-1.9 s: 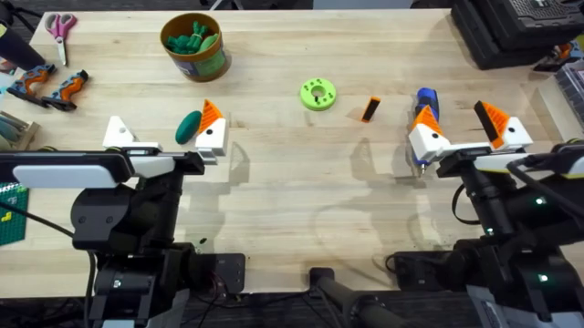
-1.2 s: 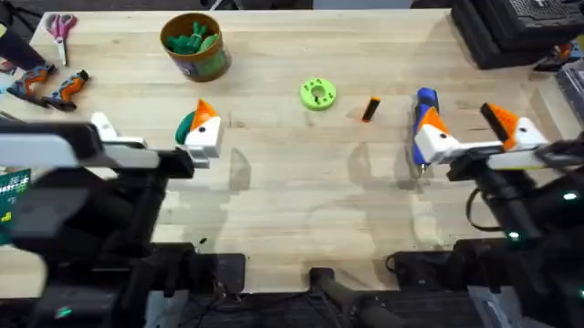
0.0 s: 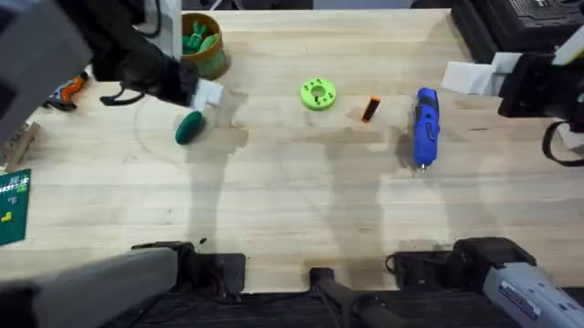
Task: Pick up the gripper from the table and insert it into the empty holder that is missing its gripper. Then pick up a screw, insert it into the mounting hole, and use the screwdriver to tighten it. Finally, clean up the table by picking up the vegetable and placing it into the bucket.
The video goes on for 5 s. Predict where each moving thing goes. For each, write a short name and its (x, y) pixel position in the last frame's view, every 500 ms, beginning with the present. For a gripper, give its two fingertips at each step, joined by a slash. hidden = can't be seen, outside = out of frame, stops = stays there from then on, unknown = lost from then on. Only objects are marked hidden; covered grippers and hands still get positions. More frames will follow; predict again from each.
left gripper: (157, 91)/(214, 104) (173, 120)/(220, 137) (185, 125)/(206, 130) (152, 89)/(211, 89) (109, 64)/(204, 58) (105, 68)/(212, 69) (142, 99)/(237, 108) (179, 110)/(260, 126) (182, 112)/(262, 127) (191, 113)/(267, 133) (204, 113)/(280, 148)
right gripper: (453, 80)/(524, 87) (453, 80)/(524, 87) (453, 81)/(524, 88) (453, 81)/(524, 88) (453, 81)/(524, 88) (453, 80)/(524, 87) (453, 80)/(524, 87) (453, 80)/(524, 87) (453, 80)/(524, 87) (453, 80)/(524, 87) (443, 80)/(510, 92)

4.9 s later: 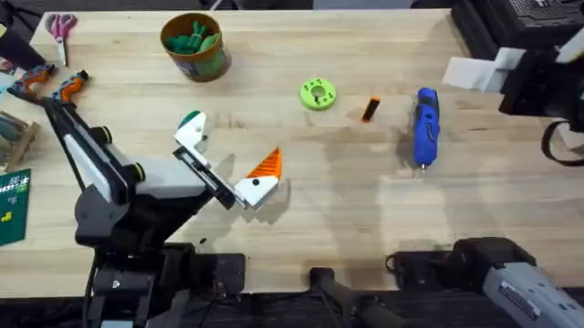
orange gripper finger with black pad: (370, 109) (370, 109) (370, 109) (370, 109) (367, 104) (357, 90) (347, 77) (327, 89) (303, 106) (278, 118) (264, 128)
left gripper: (203, 113)/(279, 147) (208, 114)/(282, 151) (208, 114)/(282, 151) (208, 114)/(282, 151) (208, 114)/(282, 151) (208, 114)/(282, 151) (208, 114)/(282, 151) (210, 114)/(283, 153) (212, 115)/(284, 155) (214, 116)/(286, 158) (217, 116)/(287, 161)
right gripper: (454, 77)/(525, 87) (401, 93)/(450, 112) (383, 95)/(428, 111) (364, 96)/(406, 111) (350, 94)/(385, 106) (345, 86)/(368, 95) (340, 78)/(350, 84) (320, 92)/(328, 97) (297, 110)/(303, 115) (272, 123)/(278, 127) (257, 133)/(264, 136)

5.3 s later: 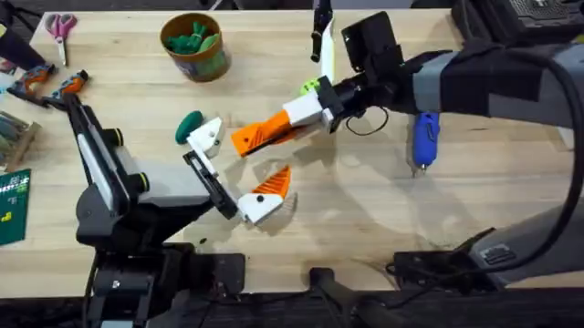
orange gripper finger with black pad: (256, 137) (249, 141) (248, 142) (246, 142) (245, 141) (239, 144) (235, 143) stops
left gripper: (220, 118)/(289, 165) (224, 120)/(291, 169) (228, 123)/(293, 174) (228, 124)/(294, 175) (227, 123)/(293, 174) (229, 124)/(294, 175) (228, 123)/(293, 175) (228, 123)/(293, 175) (229, 124)/(293, 175) (229, 124)/(293, 176) (242, 129)/(294, 179)
right gripper: (251, 142)/(257, 146) (245, 147)/(252, 150) (243, 147)/(250, 151) (242, 147)/(249, 150) (239, 147)/(247, 150) (233, 150)/(240, 153) (224, 149)/(232, 153) (222, 148)/(231, 153) (222, 147)/(231, 152) (222, 147)/(231, 151) (250, 122)/(263, 129)

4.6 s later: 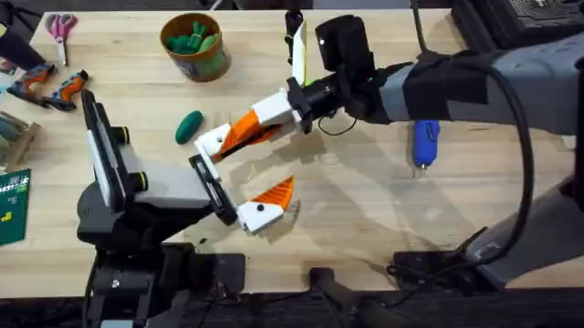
left gripper: (229, 124)/(293, 176) (246, 130)/(295, 180) (262, 136)/(297, 183) (270, 139)/(297, 185) stops
right gripper: (222, 147)/(231, 151) (257, 116)/(271, 124) (291, 86)/(311, 97) (310, 83)/(335, 88) (312, 98)/(344, 95) (308, 98)/(342, 94) (299, 101)/(335, 95) (299, 102)/(333, 96) (301, 102)/(332, 97) (305, 103)/(328, 98) (312, 101)/(322, 98)

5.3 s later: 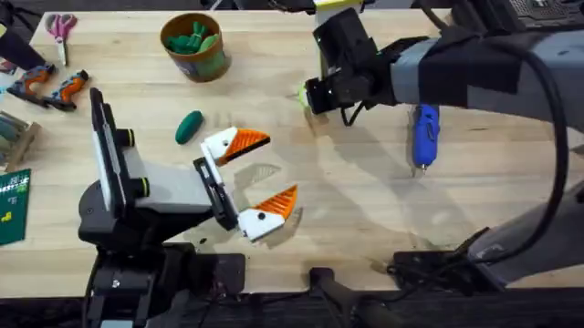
right gripper: (315, 99)/(320, 98) (319, 88)/(324, 87) (323, 77)/(329, 76) (321, 75)/(326, 74) (260, 102)/(266, 100) (228, 130)/(233, 128) (222, 140)/(227, 138) stops

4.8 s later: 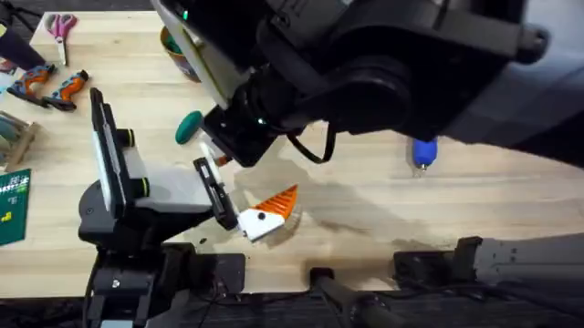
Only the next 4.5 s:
right gripper: (223, 144)/(228, 141) (223, 143)/(228, 140) (223, 143)/(228, 140) (223, 143)/(228, 140) (223, 144)/(228, 141) (223, 144)/(228, 141) (223, 145)/(228, 142) (221, 147)/(230, 141) (210, 144)/(231, 129) (193, 137)/(232, 111)

